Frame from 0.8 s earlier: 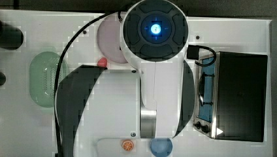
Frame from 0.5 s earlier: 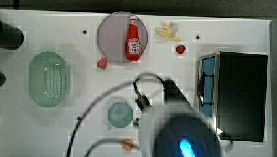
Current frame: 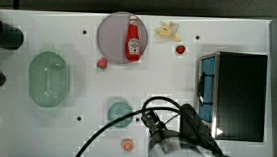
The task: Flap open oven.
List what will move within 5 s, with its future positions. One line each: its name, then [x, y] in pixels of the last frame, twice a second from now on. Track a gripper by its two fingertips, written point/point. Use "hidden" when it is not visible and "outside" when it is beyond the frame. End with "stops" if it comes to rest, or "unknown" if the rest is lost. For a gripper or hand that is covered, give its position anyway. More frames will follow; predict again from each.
blue oven door with black handle: [206, 89] [206, 89] [206, 89] [206, 89] [206, 89] [206, 89] [206, 89] [198, 88] [189, 87] [184, 87] [182, 87]
gripper: [168, 141]/[154, 119] [165, 125]/[160, 116] [191, 105]/[183, 99] [224, 93]/[216, 92] [217, 99]/[209, 99] [213, 96]/[207, 96] [215, 95]/[208, 95] [200, 91]/[193, 91] [179, 88]/[173, 88] [169, 89]/[164, 90] [165, 87]/[160, 87]

